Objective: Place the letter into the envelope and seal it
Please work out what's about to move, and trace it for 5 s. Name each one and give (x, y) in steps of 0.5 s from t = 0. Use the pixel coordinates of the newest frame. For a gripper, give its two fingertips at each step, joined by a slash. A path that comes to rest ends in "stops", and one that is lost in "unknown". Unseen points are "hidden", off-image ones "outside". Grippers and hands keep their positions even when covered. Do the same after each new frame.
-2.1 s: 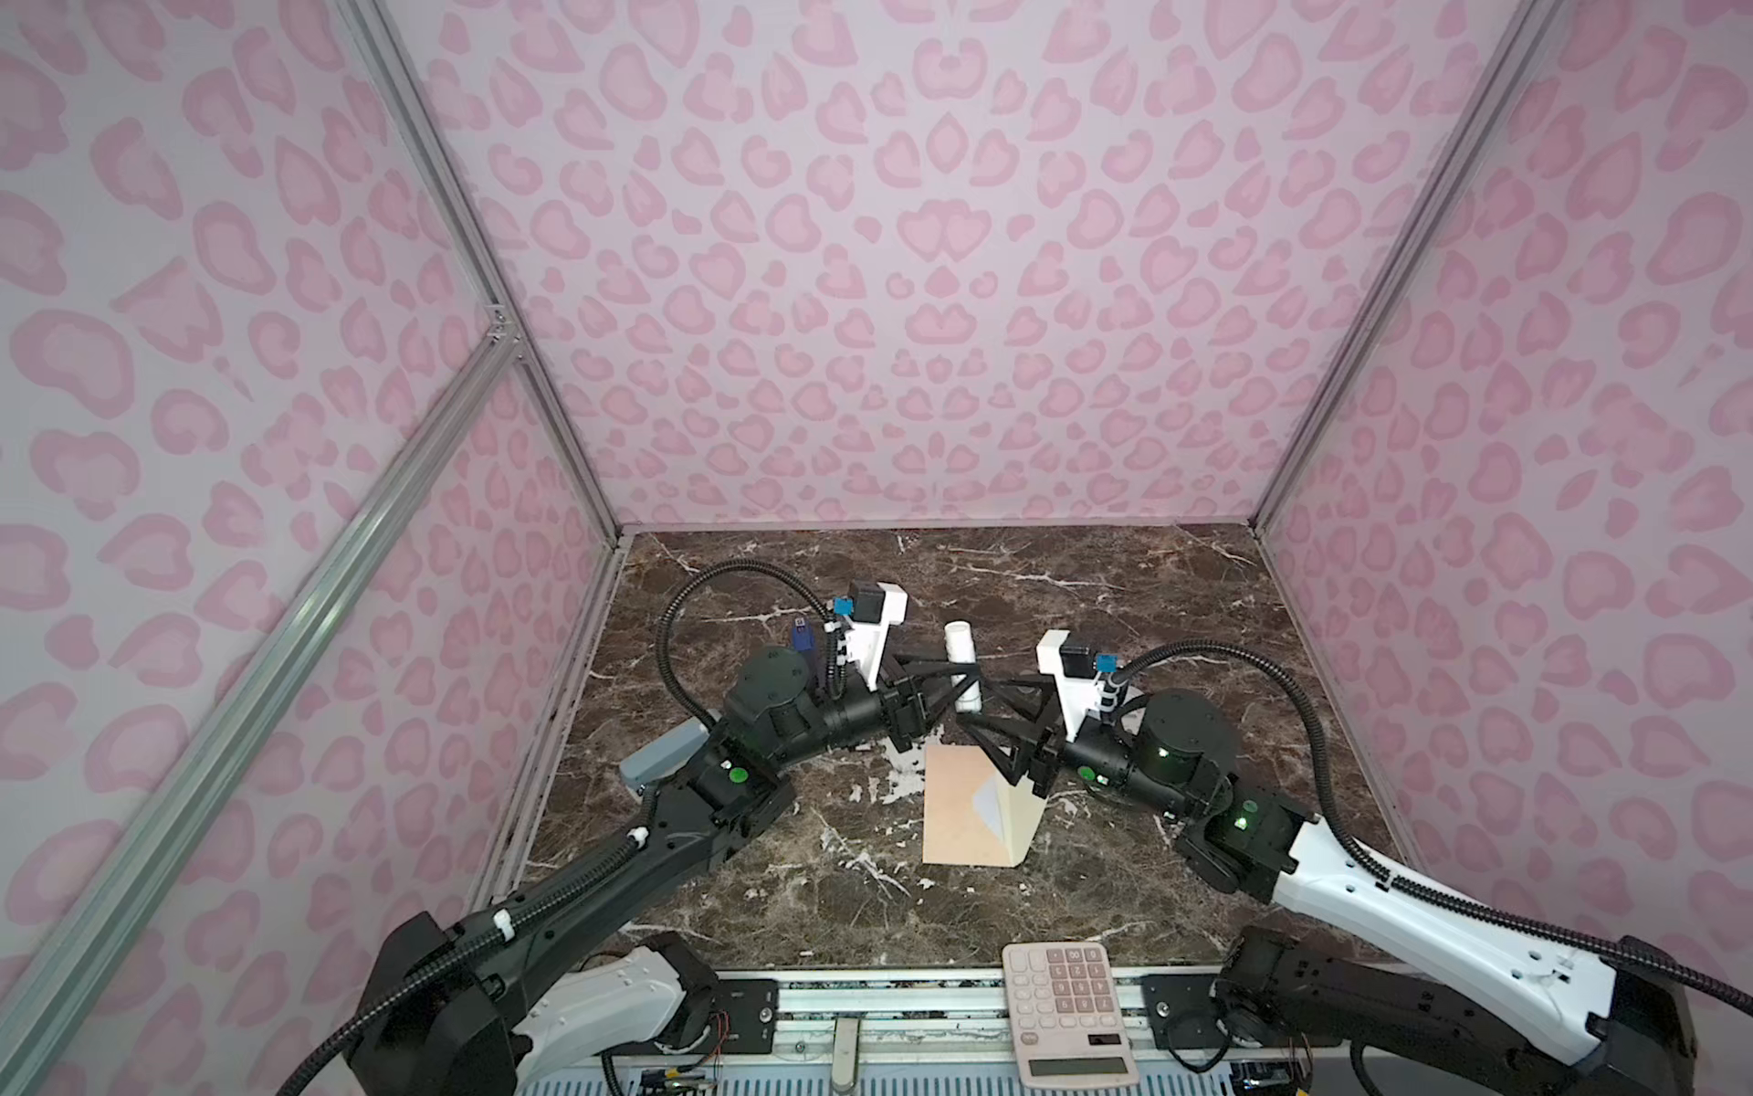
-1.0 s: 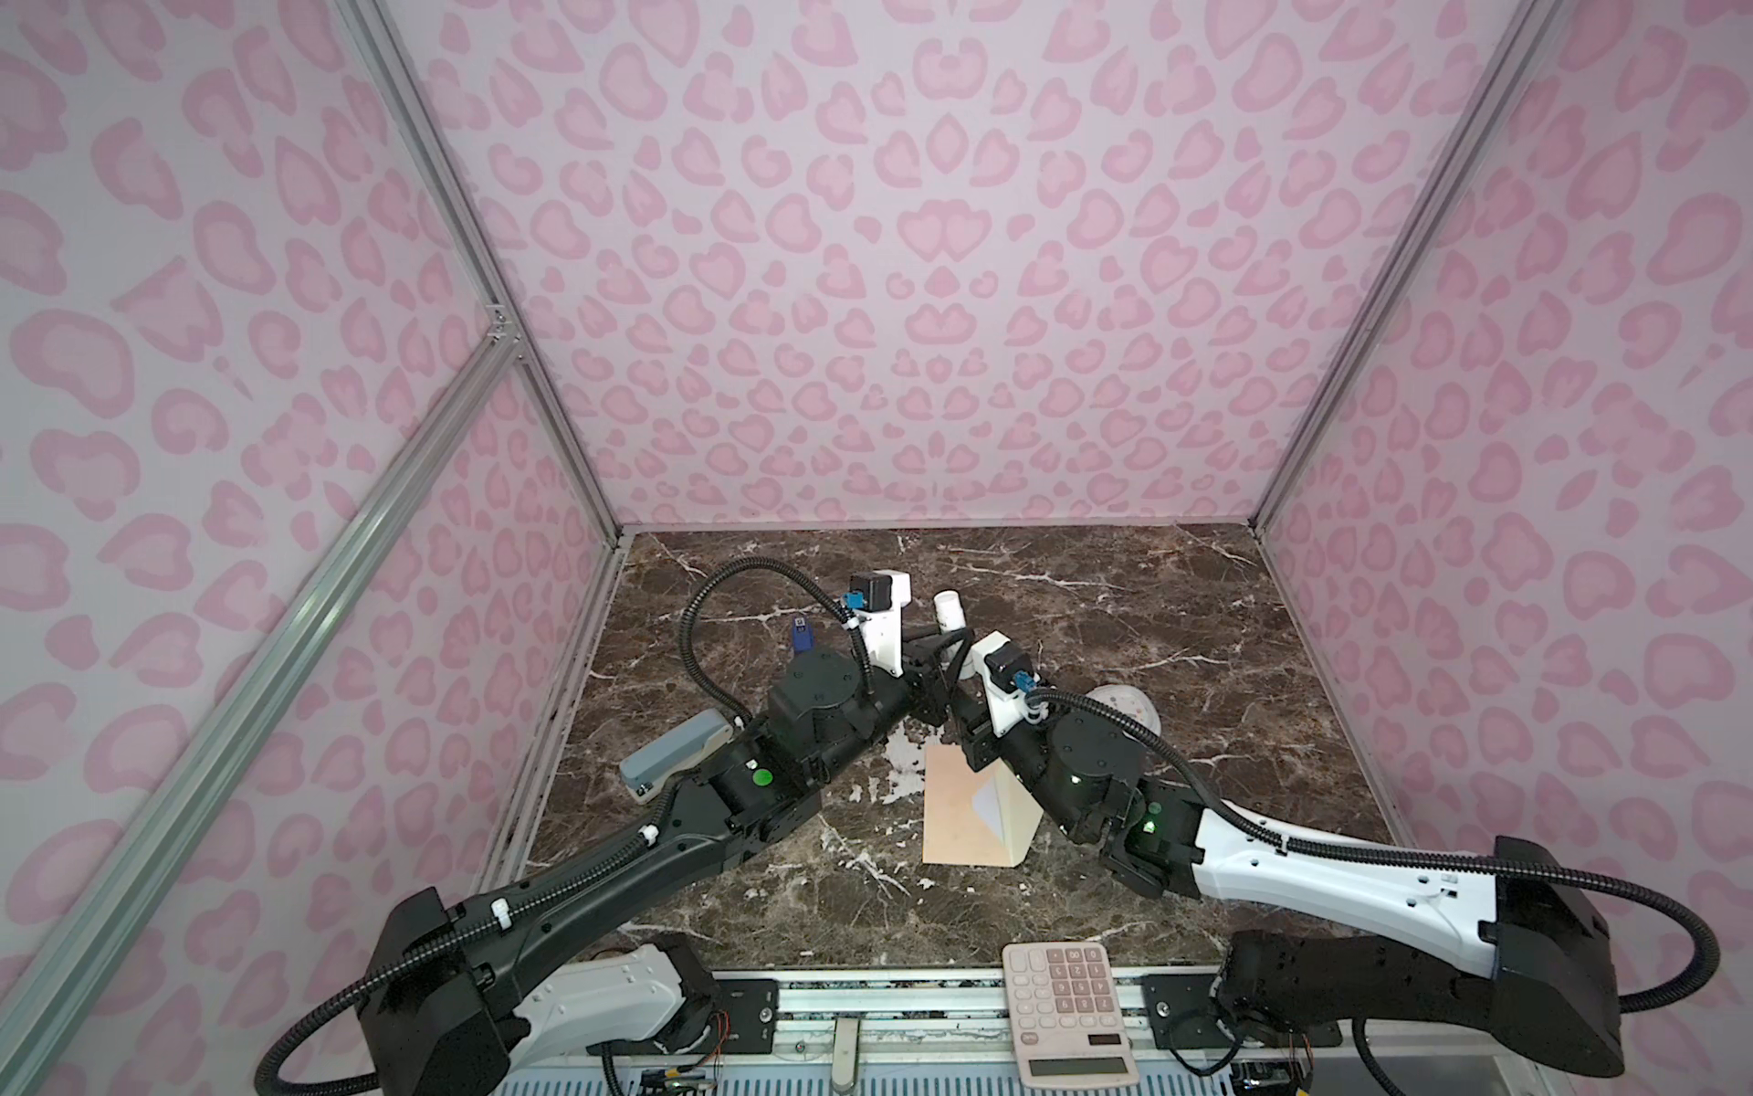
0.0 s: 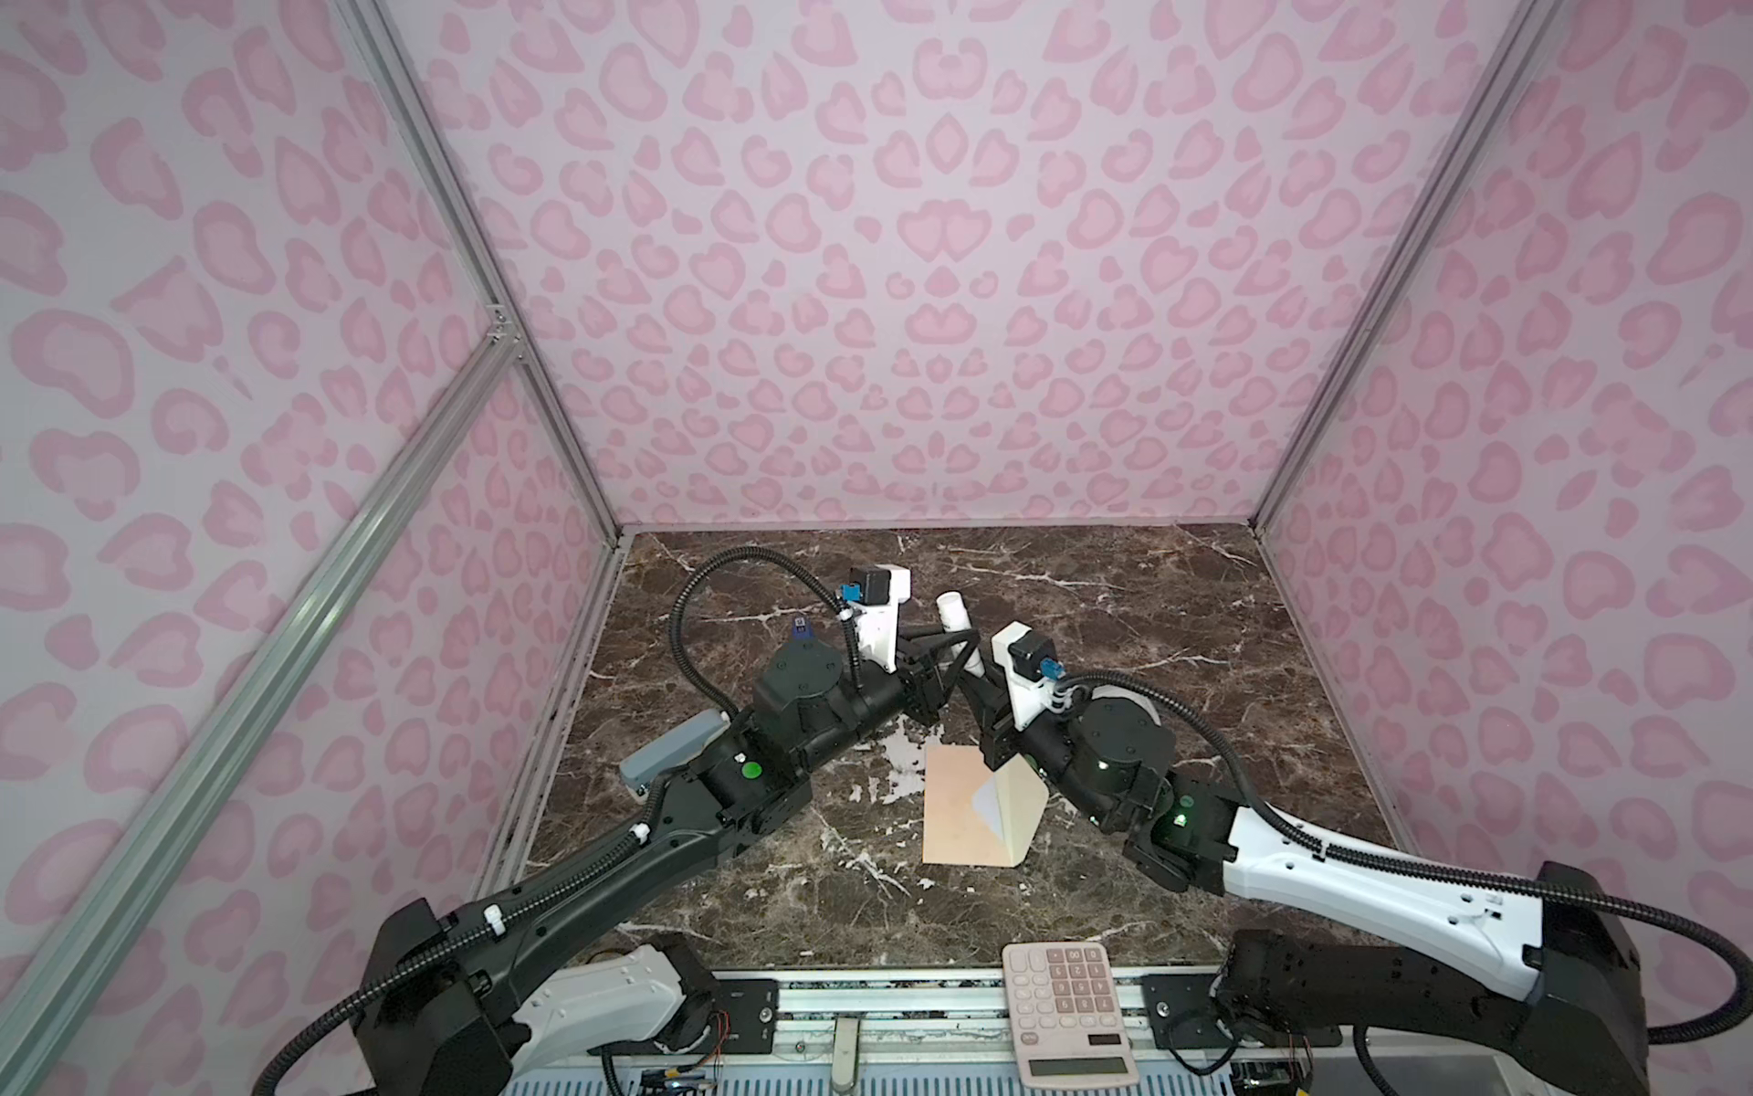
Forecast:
white glue stick: (961, 636) (972, 674) (956, 666) (934, 644) (941, 639) (942, 622) (953, 647) (931, 641) (940, 634) stops
robot's left gripper: (956, 626)/(969, 632) (975, 674)/(983, 686) (958, 662)/(967, 673) (932, 635)/(945, 641) (942, 630)/(956, 636) (944, 620)/(958, 626) (953, 640)/(965, 647) (936, 637)/(948, 643) (944, 631)/(956, 638) stops
robot's right gripper: (953, 666)/(966, 657) (966, 711)/(972, 699) (959, 724)/(983, 687) (940, 701)/(976, 671) (924, 674)/(953, 653) (943, 668)/(944, 667) (943, 699)/(962, 681) (942, 686)/(972, 663) (920, 686)/(948, 663) (933, 661)/(956, 645) (940, 660)/(951, 651)

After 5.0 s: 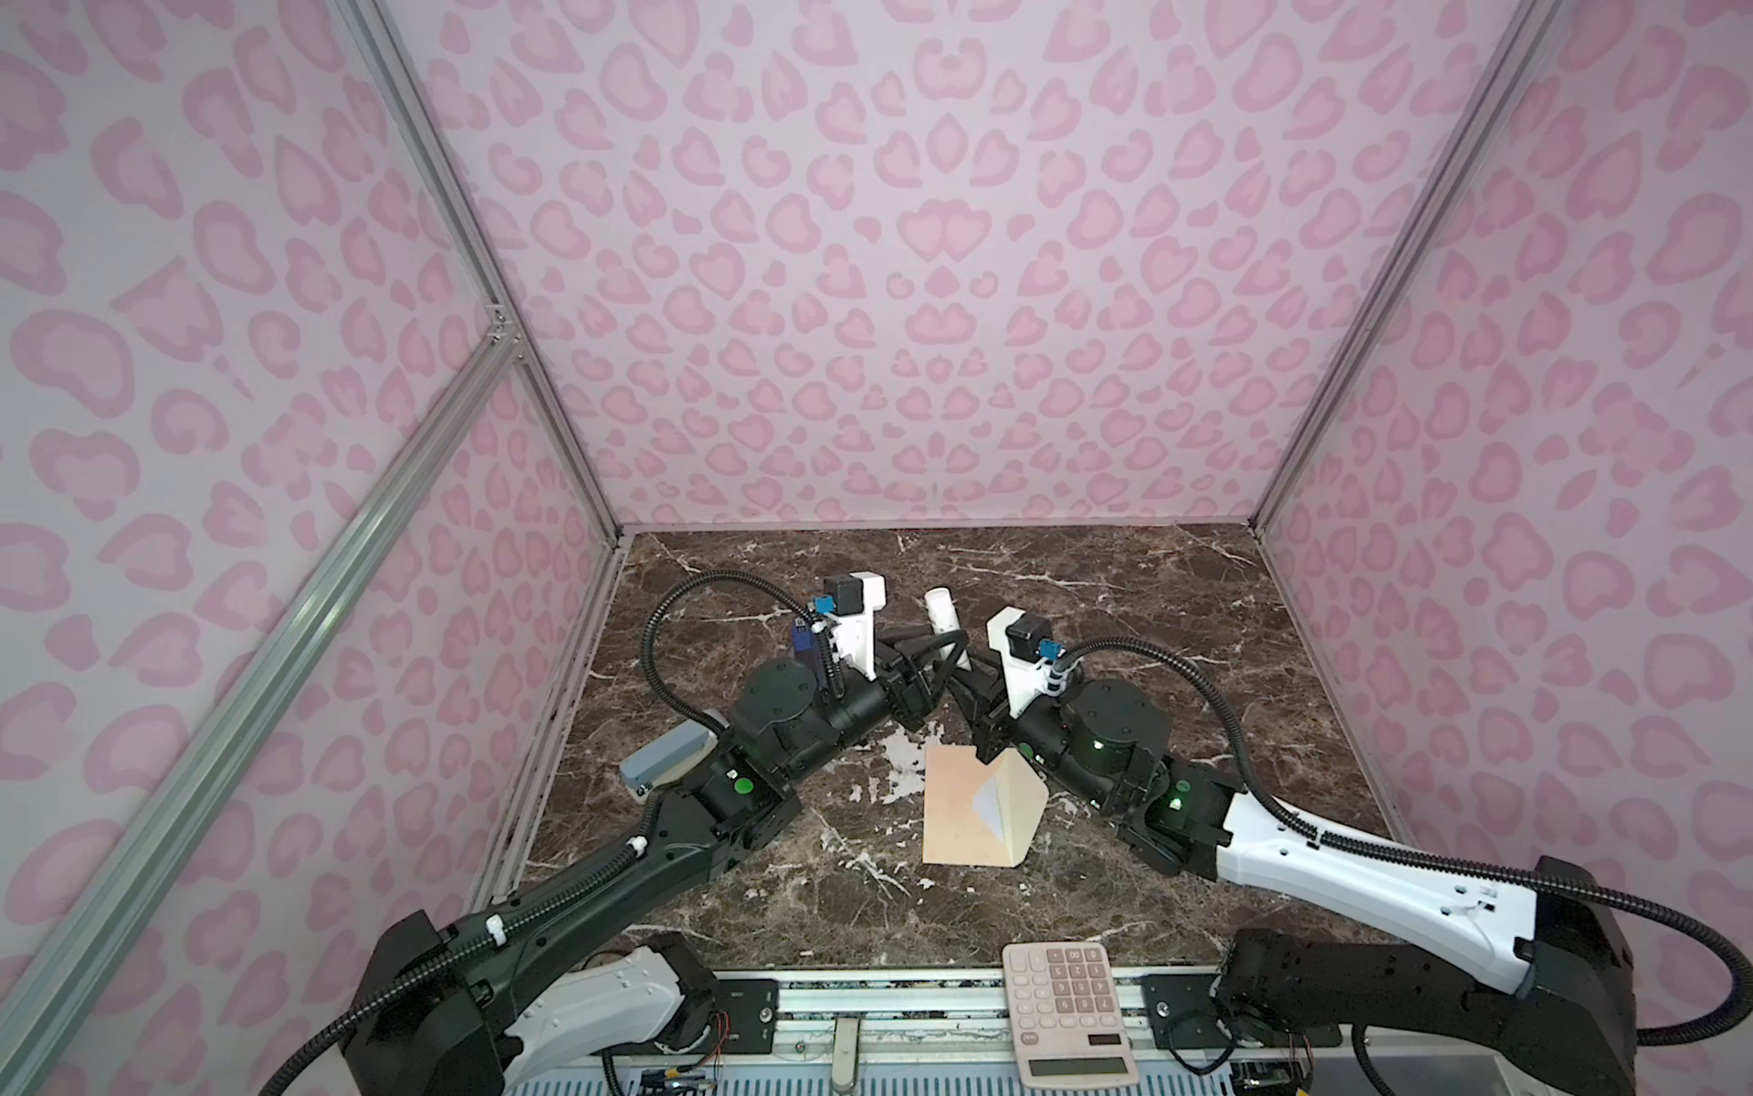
white glue stick: (950, 633) (948, 641) (945, 646) (945, 656) (915, 649) (929, 647) (934, 647) (940, 653) (946, 669) (941, 673) (915, 647)
robot's left gripper: (946, 630)/(962, 638) (943, 633)/(965, 645) (951, 638)/(958, 643) (953, 649)/(960, 657) (922, 638)/(933, 645) (933, 636)/(945, 642) (938, 636)/(950, 641) (947, 637)/(959, 643) (961, 670)/(967, 682) (946, 660)/(954, 669) (925, 638)/(937, 643)
robot's right gripper: (940, 660)/(951, 651) (940, 671)/(952, 660) (938, 676)/(950, 665) (927, 689)/(936, 678) (916, 739)/(949, 698) (918, 691)/(958, 663) (928, 678)/(949, 664) (938, 676)/(955, 664) (936, 712)/(945, 697) (943, 727)/(968, 688) (926, 721)/(959, 688)

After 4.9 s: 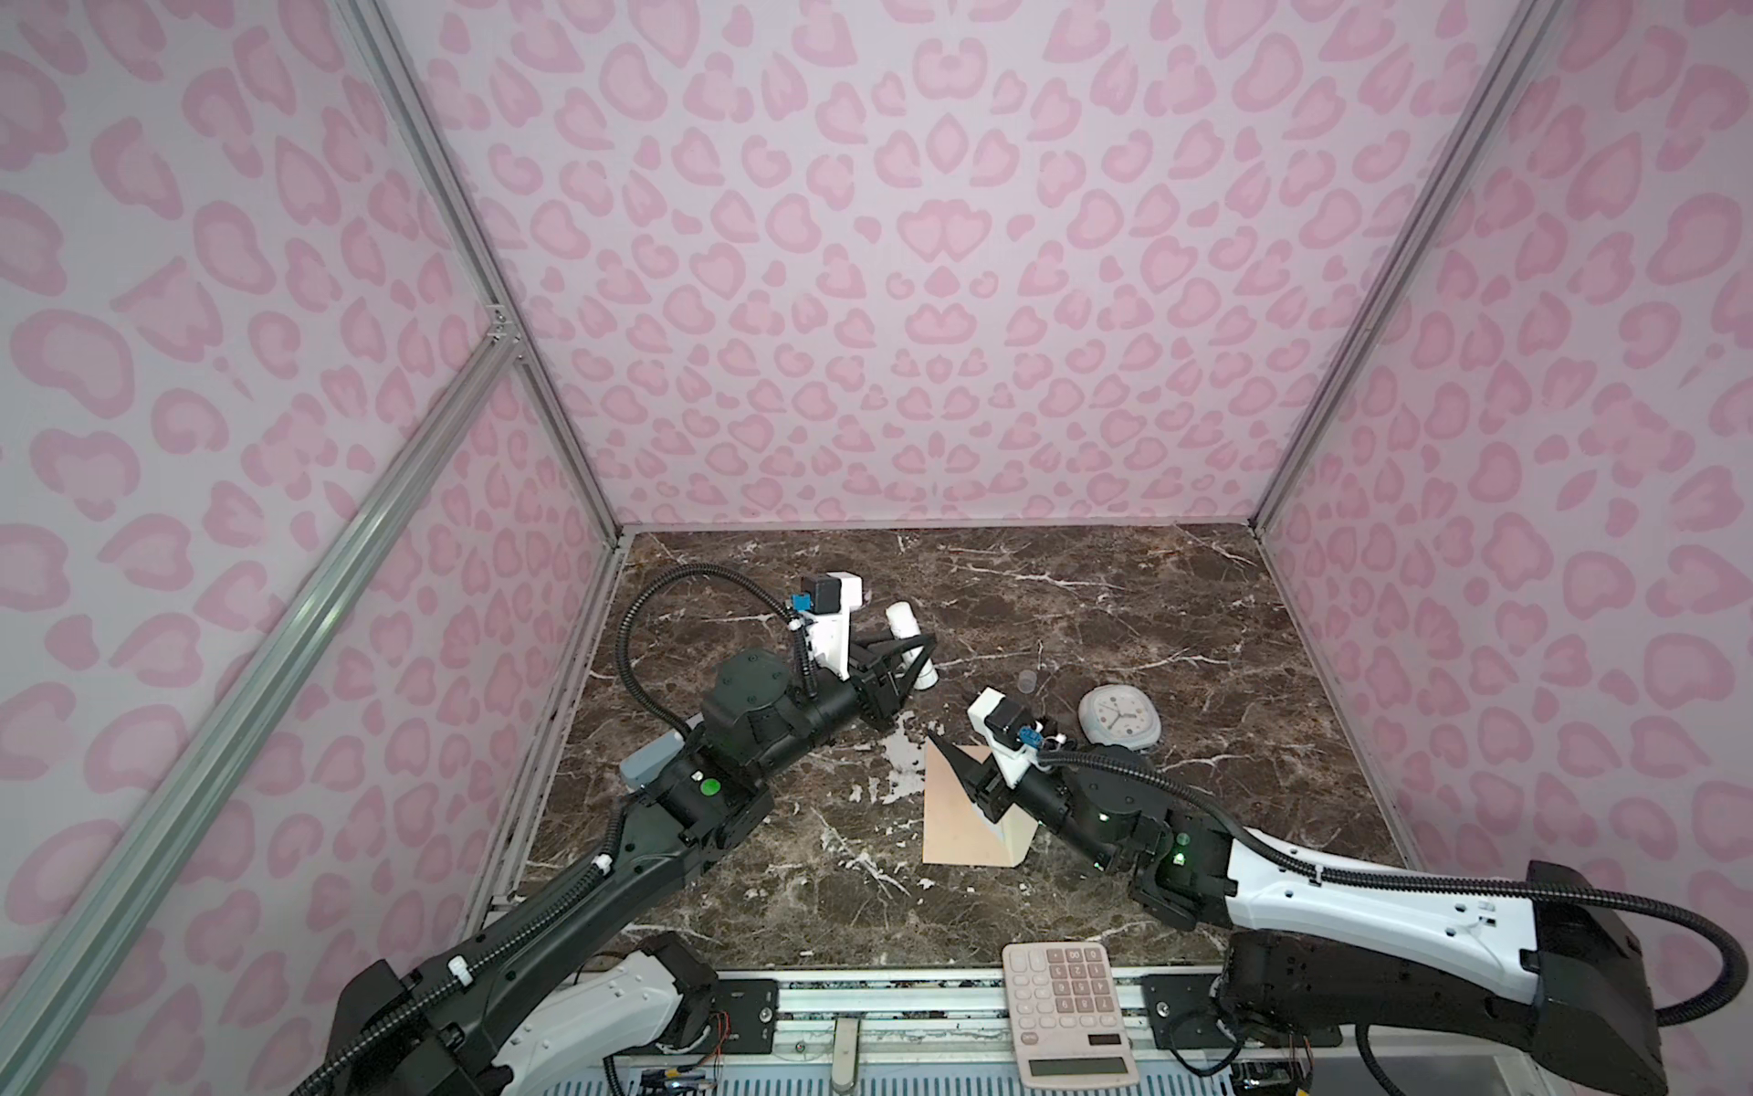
white glue stick: (912, 647) (929, 647) (934, 644) (937, 644) (946, 653) (946, 687) (939, 671) (936, 656) (937, 647) (950, 649) (948, 665)
robot's left gripper: (919, 635)/(930, 641) (932, 633)/(944, 638) (936, 632)/(949, 637) (941, 633)/(953, 638) (952, 638)/(964, 645) (959, 692)/(964, 705) (938, 648)/(947, 656) (934, 634)/(947, 638) (940, 634)/(954, 638) (953, 641)/(966, 645) (954, 651)/(965, 657)
robot's right gripper: (931, 729)/(963, 695) (921, 691)/(954, 666) (923, 682)/(950, 663) (931, 675)/(950, 663) (942, 682)/(957, 670) (953, 734)/(961, 718) (940, 745)/(968, 706) (935, 694)/(970, 668) stops

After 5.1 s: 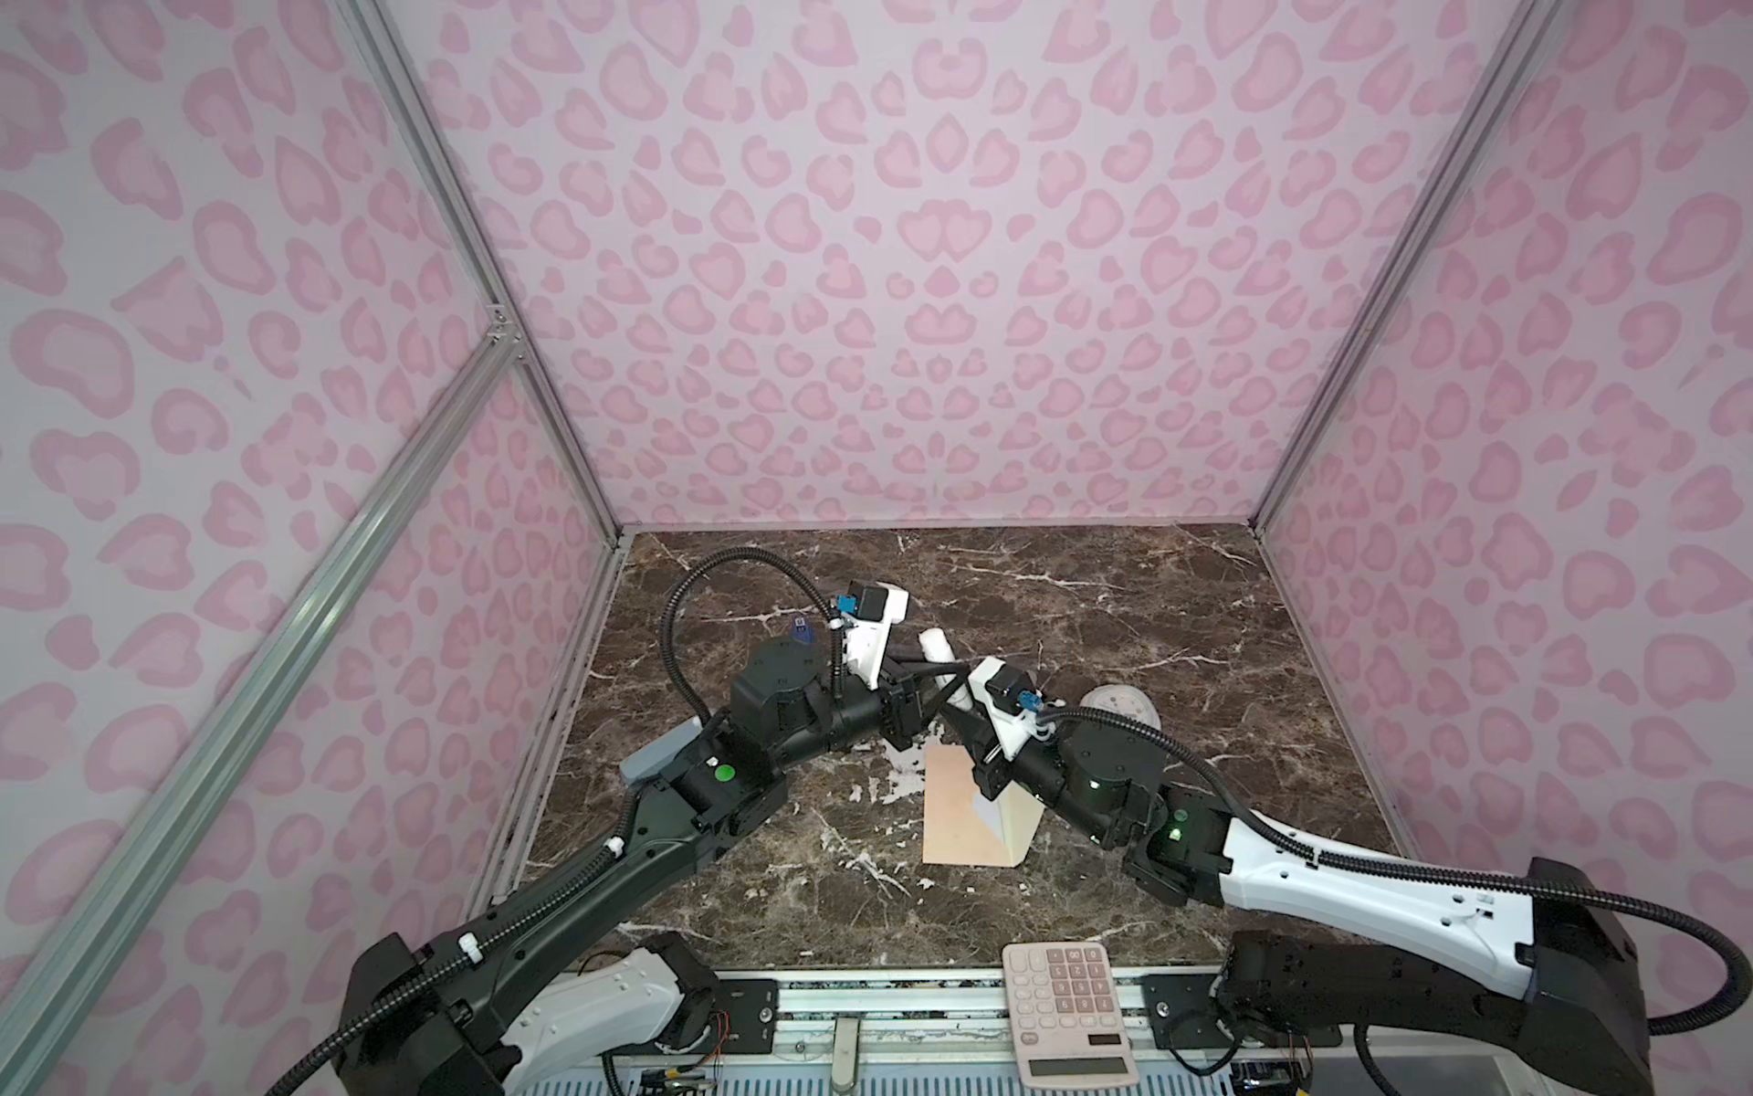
white glue stick: (948, 669) (944, 686) (940, 675) (942, 666) (945, 657) (951, 655) (966, 653) (970, 672) (970, 679) (974, 682) (1004, 669)
robot's right gripper: (936, 701)/(948, 689) (930, 729)/(939, 715) (949, 750)/(981, 705) (945, 720)/(986, 676) (932, 694)/(968, 660) (947, 671)/(964, 656) (962, 669)/(976, 657) (969, 688)/(982, 676) (955, 700)/(980, 674) (955, 682)/(977, 661) (975, 669)/(988, 658)

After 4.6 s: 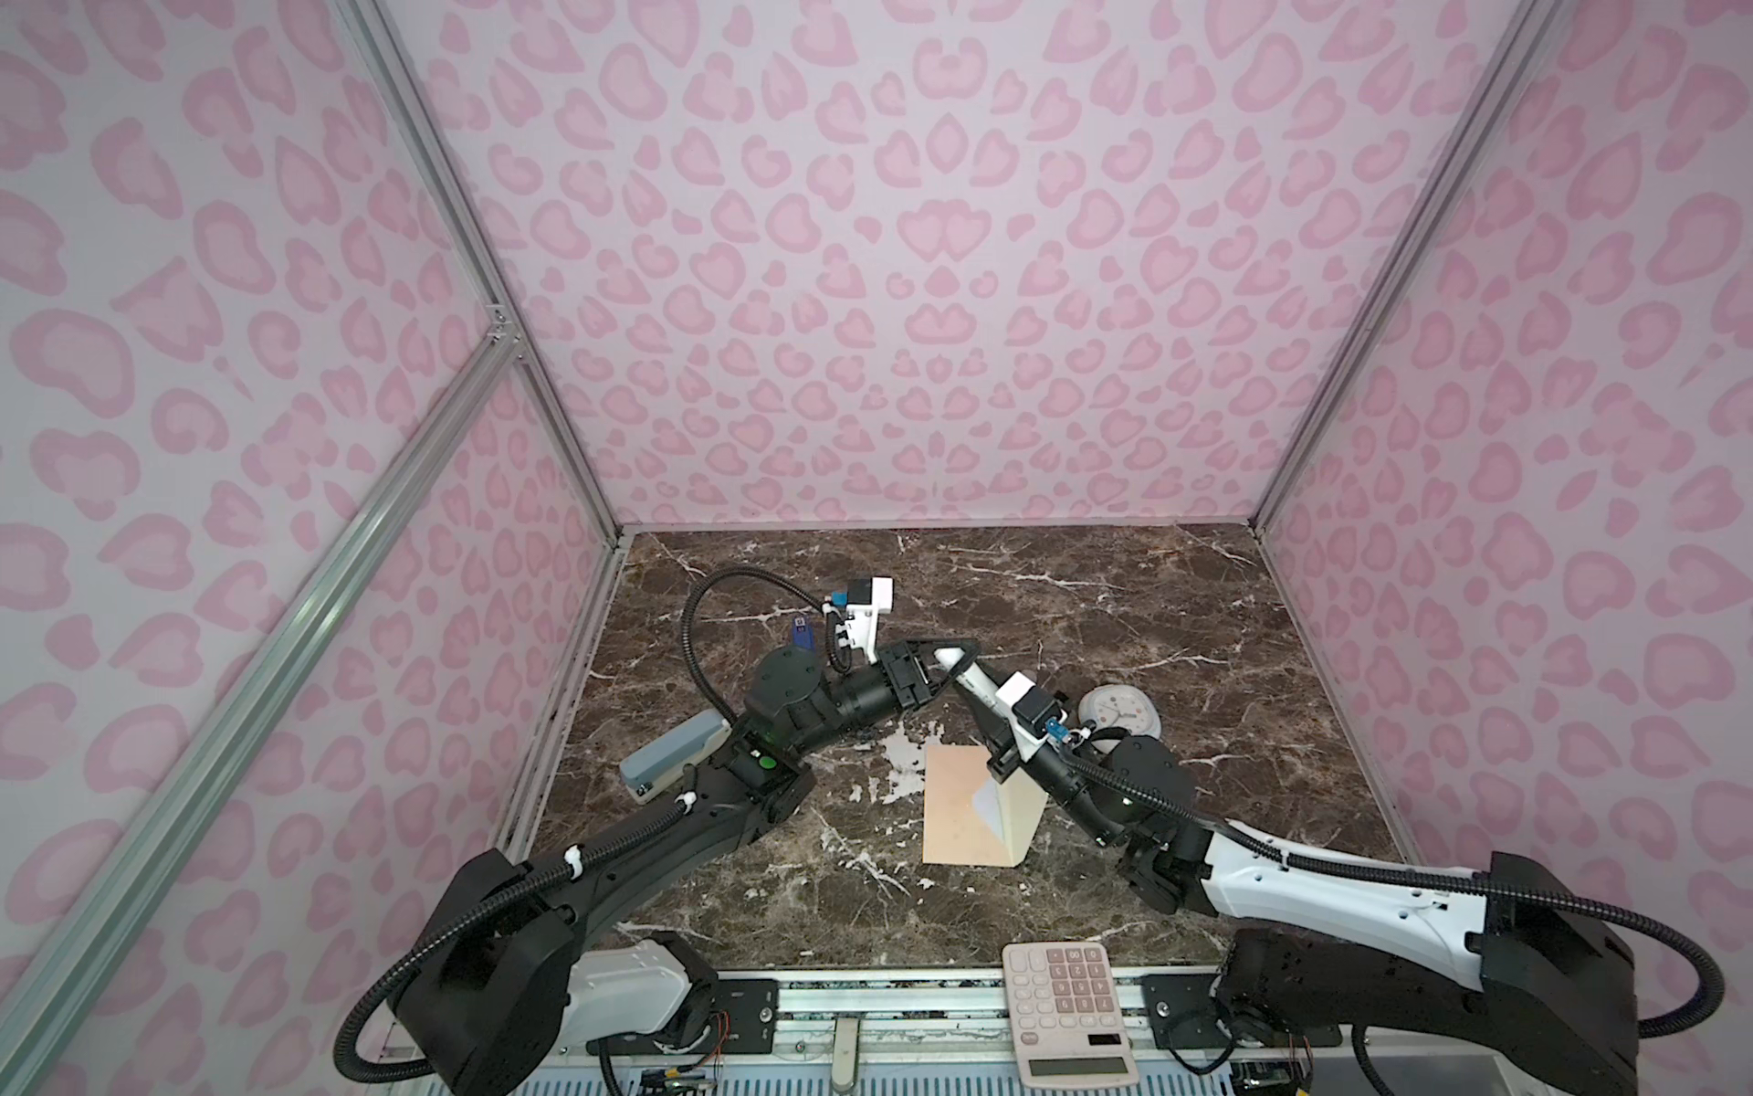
white glue stick: (975, 682) (1012, 666) (1028, 671) (1035, 677) hidden hidden (963, 738) stops
robot's left gripper: (972, 654)/(975, 650) (957, 657)/(970, 648) (862, 700)/(893, 695) (919, 795)/(919, 795) (942, 821)/(942, 821) stops
robot's right gripper: (957, 679)/(973, 663) (988, 668)/(1001, 656) (1050, 657)/(1065, 650) (1005, 714)/(1019, 708) (976, 756)/(989, 752) (965, 772)/(978, 768) (966, 792)/(980, 788) stops

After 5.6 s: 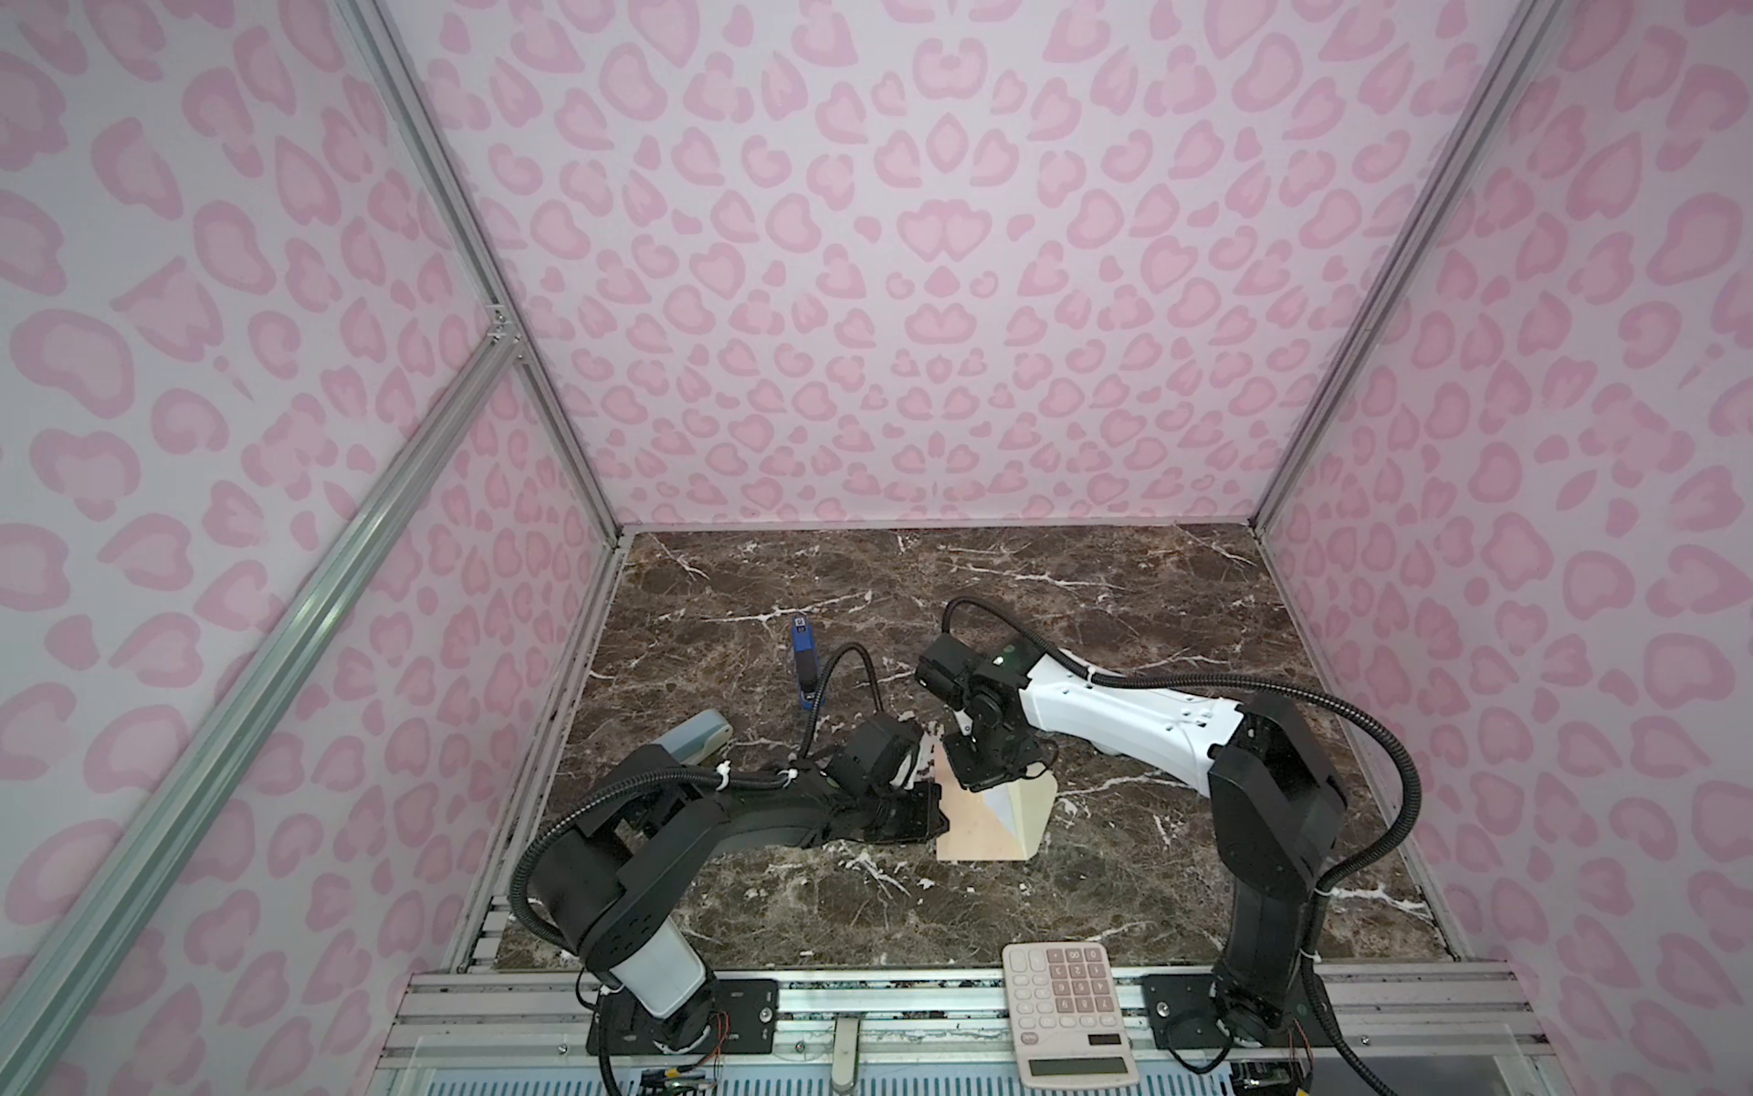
white glue stick: (964, 729) (956, 737) (953, 739) (950, 741) (948, 743) (949, 740) (957, 726) (977, 710) (1014, 694) (1050, 674) (1055, 655)
robot's left gripper: (950, 826)/(950, 826) (951, 826)/(951, 826) (951, 826)/(951, 826) (952, 826)/(952, 826) (952, 826)/(952, 826) (952, 826)/(952, 826) (952, 826)/(952, 826) (955, 826)/(955, 826) (947, 813)/(951, 813) (917, 704)/(954, 704) (934, 642)/(967, 643)
robot's right gripper: (978, 785)/(992, 780) (972, 800)/(984, 795) (971, 806)/(983, 801) (975, 808)/(987, 803) (976, 810)/(989, 804) (977, 806)/(990, 800) (980, 799)/(993, 793) (980, 778)/(993, 774) (995, 748)/(1008, 745) (1039, 673)/(1051, 671) (1009, 639)/(1021, 633)

